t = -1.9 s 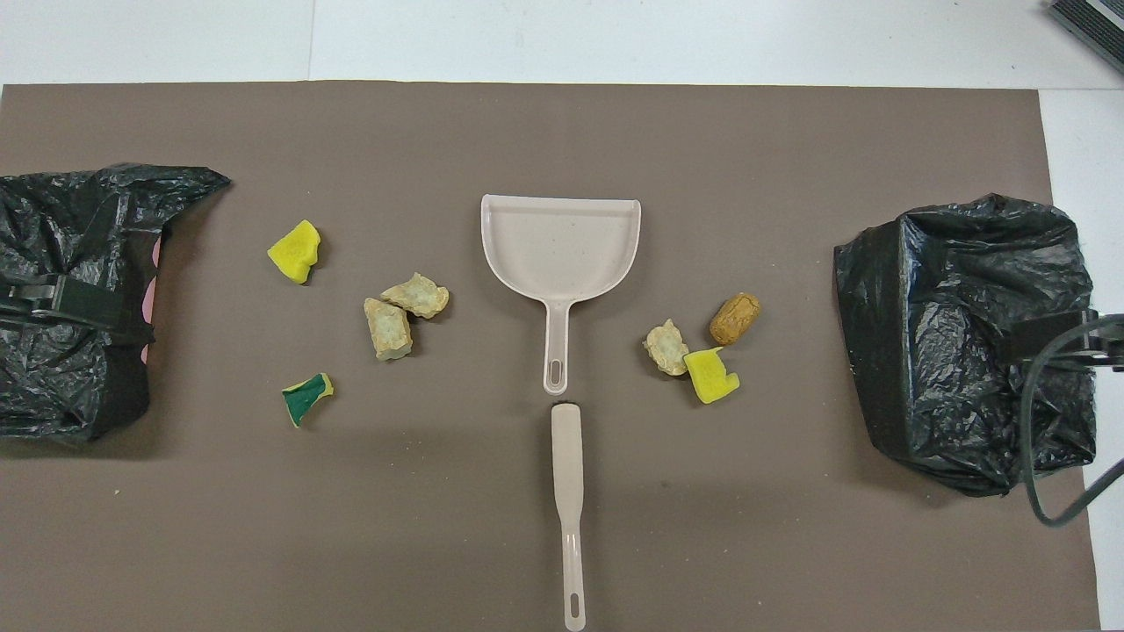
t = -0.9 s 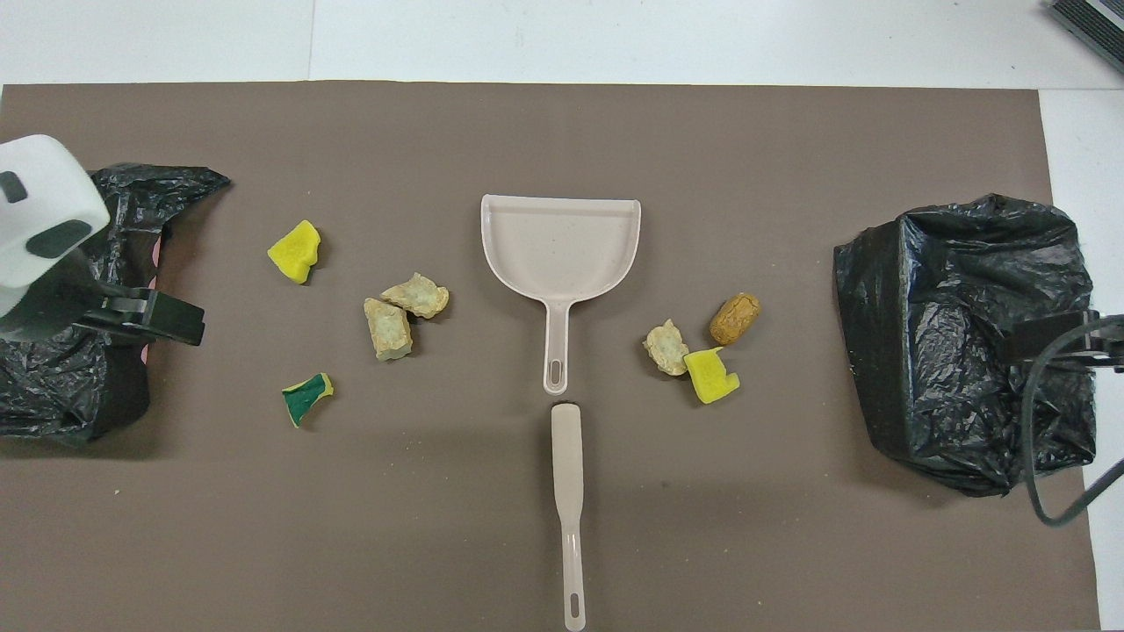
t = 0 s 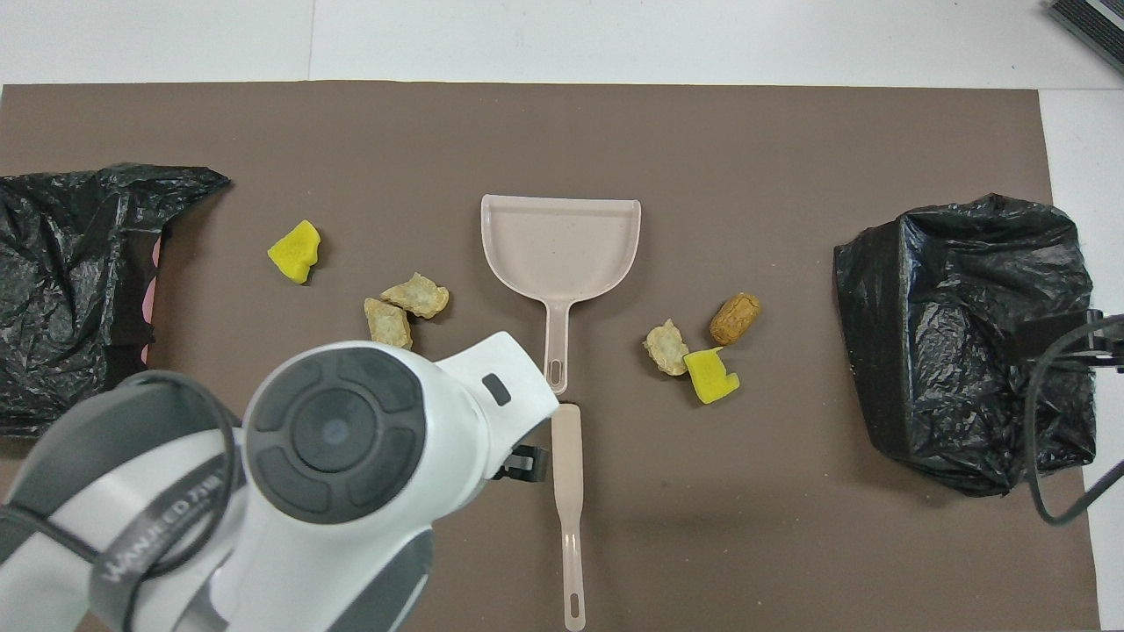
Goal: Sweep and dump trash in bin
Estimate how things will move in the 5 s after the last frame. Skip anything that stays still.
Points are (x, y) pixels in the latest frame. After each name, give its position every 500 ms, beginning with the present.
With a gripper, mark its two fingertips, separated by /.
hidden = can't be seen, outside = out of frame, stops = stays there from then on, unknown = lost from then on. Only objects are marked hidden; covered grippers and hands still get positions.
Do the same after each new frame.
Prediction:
beige hand brush: (569, 511) (569, 511) (569, 511) (569, 511) (569, 511) (560, 497) (456, 450) (404, 423) (291, 400) (322, 400) (353, 387)
green and yellow sponge piece: hidden (307, 397) (307, 397) (307, 397) (307, 397) (307, 397) (307, 397) (307, 397) (309, 396) (368, 391) (408, 388)
robot's left gripper: (514, 460)/(425, 446) (581, 510)/(504, 501) (604, 536)/(535, 529) (607, 559)/(541, 553) (582, 549)/(564, 549) (532, 524)/(513, 526) (453, 478)/(433, 484) (344, 415)/(324, 422) (281, 435)/(261, 443) (346, 441)/(327, 446) (388, 429)/(370, 433)
robot's right gripper: (1119, 359)/(1013, 352) (1121, 359)/(1016, 351) outside/(1019, 356) outside/(1026, 358) outside/(1026, 358) outside/(1026, 359) (1112, 373)/(1008, 370) (863, 330)/(776, 331) (670, 332)/(596, 324) (598, 346)/(533, 338) (587, 345)/(531, 338)

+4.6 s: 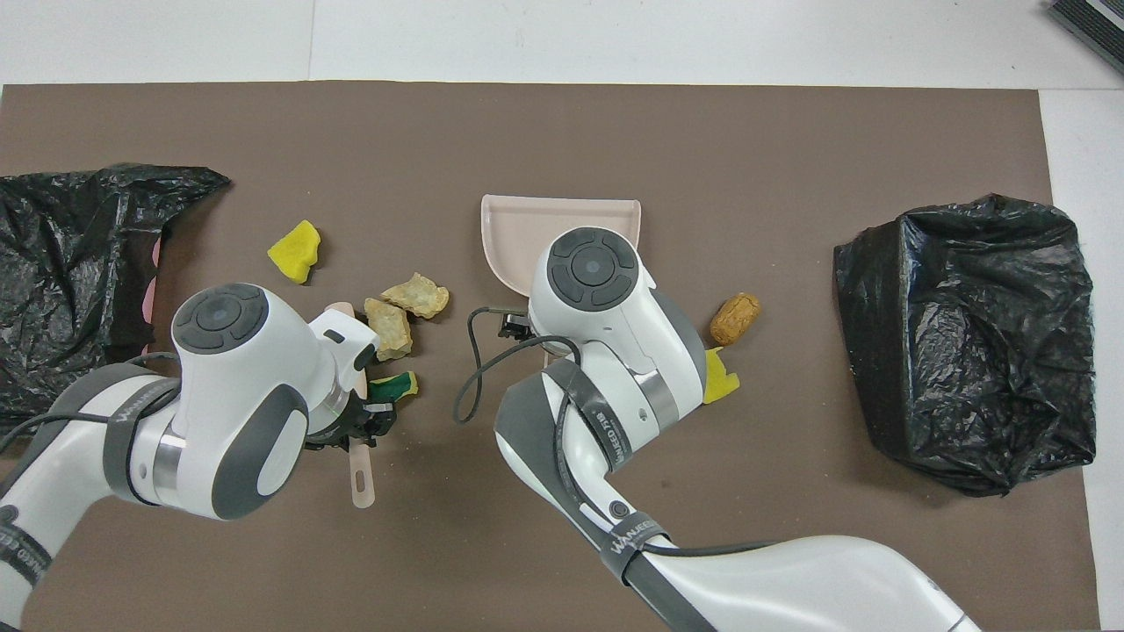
pale pink dustpan: (560, 267) (560, 267) (557, 260) (565, 284) (544, 348) (524, 382) (509, 388) stops
beige hand brush: (351, 402) (353, 381) (276, 316) (205, 293) (244, 301) (288, 312) (313, 326) (368, 359) (441, 410) (416, 388) (360, 375)
yellow sponge piece: (295, 251) (295, 251) (295, 251) (295, 251) (313, 252) (344, 256) (373, 270) (428, 308) (505, 366) (515, 375) (515, 377)
green and yellow sponge piece: (392, 390) (415, 388) (415, 388) (415, 388) (415, 388) (415, 388) (415, 389) (419, 405) (446, 432) (447, 429) (438, 420)
pale oblong bread chunk: (386, 328) (393, 328) (393, 328) (393, 328) (393, 328) (393, 328) (395, 332) (420, 364) (479, 414) (488, 420) (488, 418)
triangular croissant chunk: (416, 295) (420, 295) (420, 295) (420, 295) (420, 295) (420, 295) (423, 295) (465, 304) (530, 335) stops
robot's left gripper: (371, 435)/(352, 440) (375, 415)/(357, 420) (294, 353)/(275, 358) (214, 335)/(196, 336) (251, 341)/(234, 338) (284, 354)/(267, 350) (314, 370)/(297, 364) (376, 411)/(361, 402) (431, 463)/(417, 451) (381, 409)/(364, 401) (357, 405)/(338, 402)
robot's right gripper: (590, 346)/(526, 336) (578, 345)/(539, 341) (589, 333)/(567, 336) (653, 352)/(634, 367) (653, 389)/(642, 409) (618, 414)/(608, 435) (599, 434)/(586, 453) stops

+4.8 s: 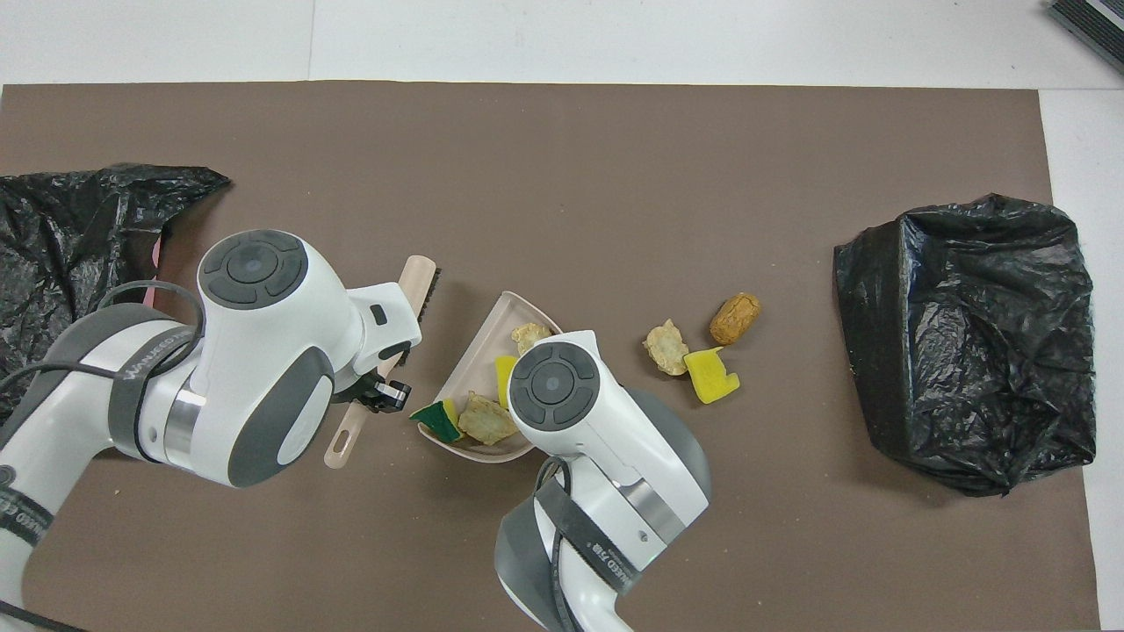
pale pink dustpan: (509, 388) (511, 386) (513, 383) (513, 383) (567, 341) (802, 319) (1002, 326) (1078, 349) (1088, 357) (1076, 363) (1079, 365)
beige hand brush: (383, 358) (330, 399) (333, 406) (334, 407) (334, 406) (403, 438) (468, 470) (490, 488) stops
yellow sponge piece: (515, 377) (515, 376) (516, 376) (516, 376) (569, 337) (797, 315) (999, 323) (1080, 349) (1073, 354) (1037, 356) (1028, 358)
green and yellow sponge piece: (437, 420) (439, 420) (444, 420) (444, 420) (485, 375) (715, 358) (921, 373) (1005, 405) (1014, 418) (973, 422) (956, 423)
pale oblong bread chunk: (486, 418) (490, 418) (495, 416) (495, 416) (540, 375) (776, 361) (987, 375) (1072, 402) (1075, 407) (1033, 407) (1017, 421)
triangular croissant chunk: (534, 341) (536, 339) (537, 337) (537, 337) (592, 301) (813, 271) (1009, 271) (1080, 295) (1062, 301) (1021, 306) (1016, 308)
robot's left gripper: (372, 398)/(353, 393) (332, 437)/(313, 435) (339, 446)/(321, 445) (339, 445)/(320, 444) (341, 443)/(323, 442) (394, 462)/(376, 463) (500, 520)/(482, 522) (506, 525)/(487, 528) (494, 471)/(437, 484) (407, 341)/(340, 356) (305, 278)/(232, 285)
robot's right gripper: (602, 433)/(590, 452) (605, 429)/(593, 449) (610, 424)/(599, 443) (617, 419)/(605, 439) (721, 355)/(708, 376) (936, 337)/(926, 361) outside outside outside outside outside

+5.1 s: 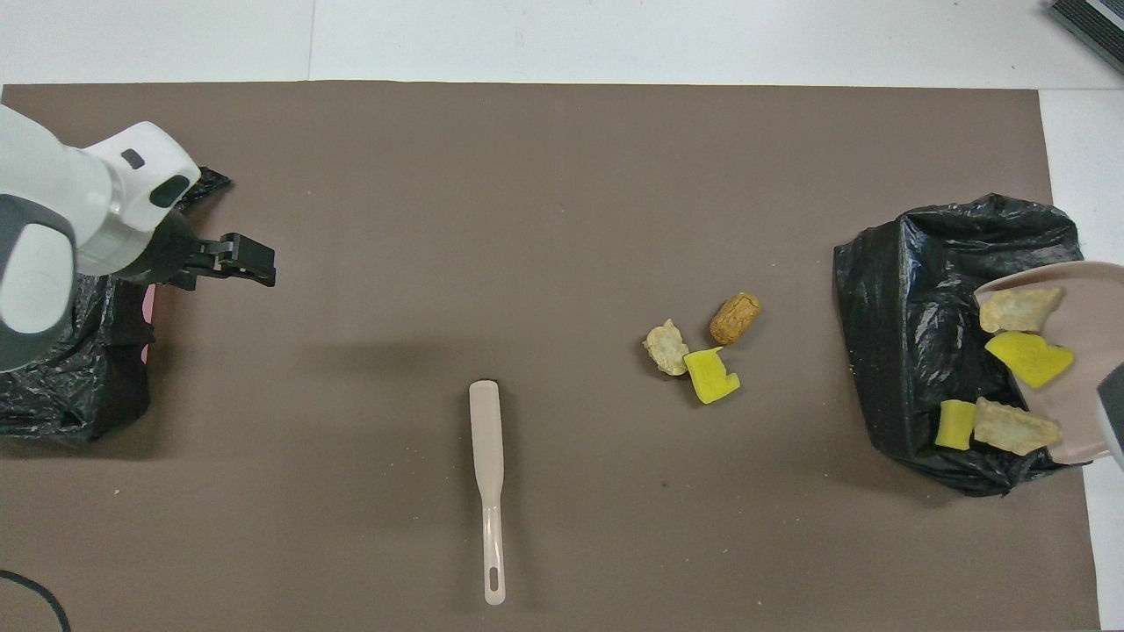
pale pink dustpan: (1082, 365) (1089, 381) (1091, 363) (1085, 348) (1076, 342) (1024, 329) (851, 278) (697, 242) (580, 218) (542, 222) (516, 228)
yellow sponge piece: (1029, 358) (1040, 381) (1006, 371) (986, 357) (982, 349) hidden (982, 349) stops
triangular croissant chunk: (1019, 309) (1027, 332) (1032, 316) (974, 310) (931, 311) (931, 311) hidden (931, 311) stops
robot's left gripper: (264, 273)/(189, 277) (204, 280)/(122, 281) (173, 294)/(83, 292) (158, 299)/(66, 296) stops
robot's right gripper: outside outside outside outside outside outside (950, 360)/(925, 379) (716, 330)/(691, 335) (569, 301)/(546, 300) (527, 304)/(505, 303) (531, 299)/(472, 293)

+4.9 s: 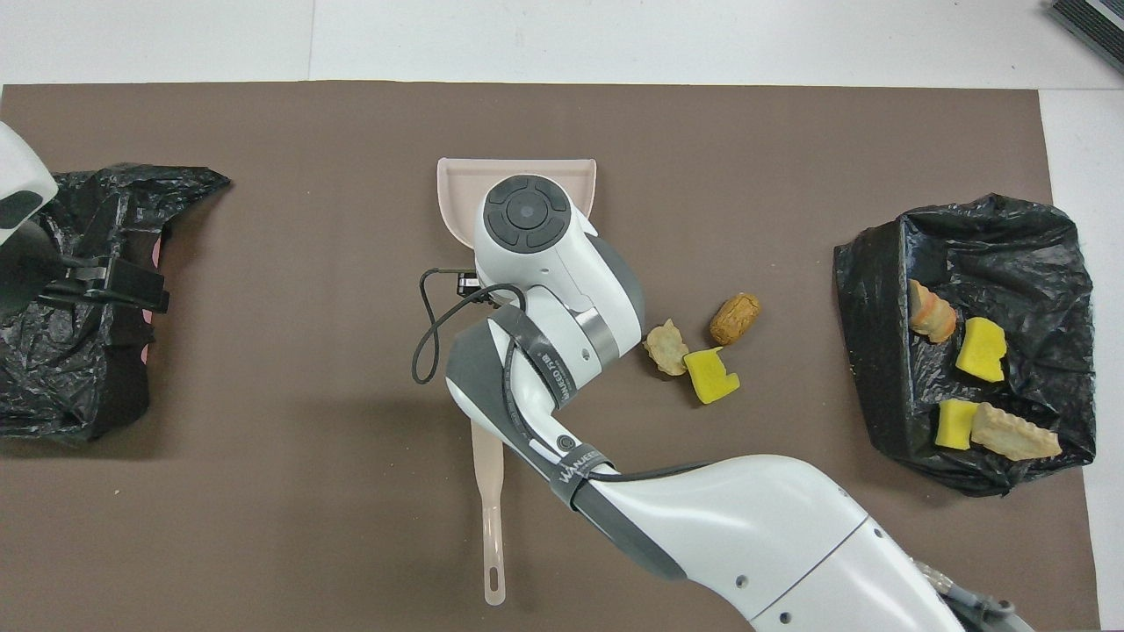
pale pink dustpan: (516, 228) (516, 228) (516, 228) (516, 228) (516, 228) (516, 228) (516, 228) (516, 228) (518, 225) (506, 233) (501, 295)
beige hand brush: (490, 488) (490, 488) (490, 488) (490, 488) (486, 488) (530, 486) (692, 441) (815, 377) (806, 376) (762, 397) (767, 397)
brown nugget: (734, 318) (734, 318) (734, 318) (734, 318) (734, 318) (734, 318) (734, 318) (734, 318) (734, 318) (699, 341) (690, 348)
notched yellow sponge piece: (709, 376) (709, 376) (709, 376) (709, 376) (709, 376) (709, 376) (709, 376) (709, 376) (709, 376) (701, 388) (690, 391)
robot's left gripper: (157, 299)/(64, 296) (157, 299)/(64, 296) (157, 299)/(65, 296) (238, 289)/(148, 274) (365, 281)/(281, 268) (490, 276)/(419, 271) (546, 295)/(482, 291) (538, 291)/(499, 289) (520, 290)/(498, 288) (458, 307)/(439, 295) (422, 327)/(414, 306)
robot's right gripper: (529, 298)/(480, 293) (532, 411)/(453, 411) (522, 534)/(450, 544) (535, 545)/(471, 554) (503, 553)/(484, 556) (546, 551)/(526, 553) (717, 511)/(695, 513) (852, 434)/(831, 438) (839, 431)/(819, 436) (773, 460)/(755, 464) (790, 463)/(770, 464)

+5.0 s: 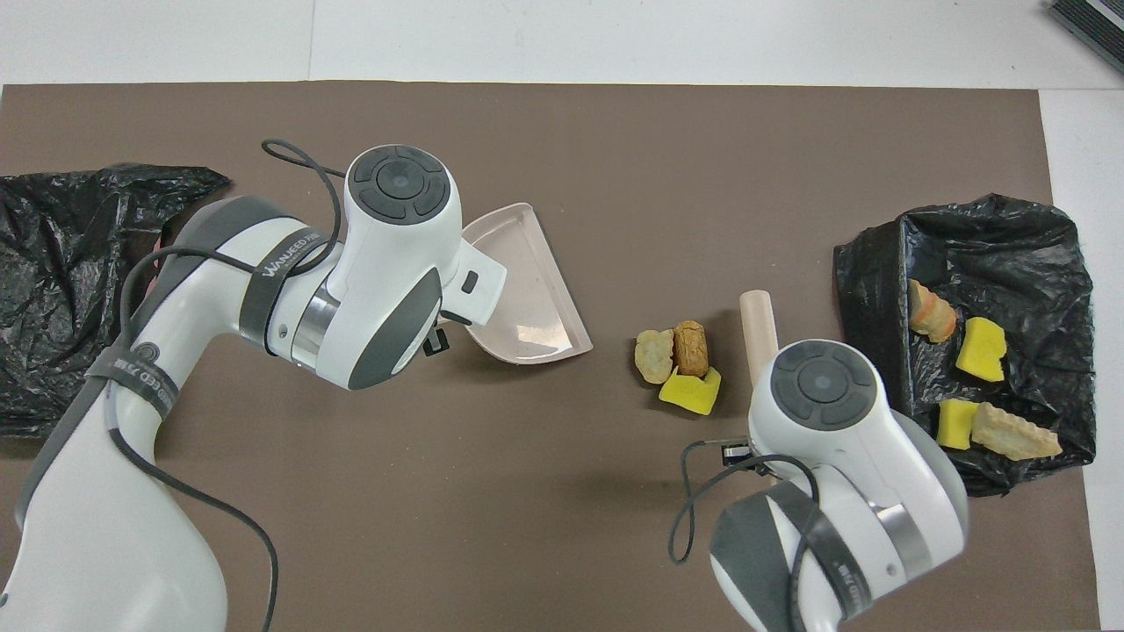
pale pink dustpan: (501, 295) (509, 330) (539, 360) (543, 367) (532, 351) (518, 328) (476, 297) (370, 243) (198, 246) (52, 275) (14, 283)
beige hand brush: (767, 397) (790, 406) (699, 430) (635, 450) (623, 453) (640, 501) (607, 530) (560, 530) (544, 524) stops
small croissant chunk: (653, 355) (653, 355) (634, 356) (575, 353) (544, 341) (525, 319) (483, 288) (380, 234) (218, 236) (65, 264) (15, 267)
brown nugget: (690, 348) (690, 348) (666, 351) (608, 359) (577, 344) (559, 331) (516, 300) (412, 245) (240, 254) (89, 286) (30, 295)
notched yellow sponge piece: (690, 391) (690, 391) (657, 406) (526, 367) (510, 341) (492, 319) (448, 289) (343, 237) (178, 242) (29, 271) hidden
robot's left gripper: (422, 327)/(414, 306) (426, 351)/(424, 329) (451, 380)/(449, 357) (454, 390)/(451, 368) (447, 380)/(443, 358) (421, 350)/(417, 328) (336, 302)/(331, 279) (200, 275)/(195, 251) (64, 290)/(61, 265) outside outside
robot's right gripper: (790, 463)/(770, 464) (801, 474)/(781, 473) (711, 497)/(692, 497) (623, 517)/(604, 514) (638, 521)/(617, 519) (655, 606)/(631, 608) (593, 624)/(571, 625) (558, 595)/(539, 596) (554, 595)/(535, 596) (575, 553)/(523, 554) (657, 416)/(585, 406)

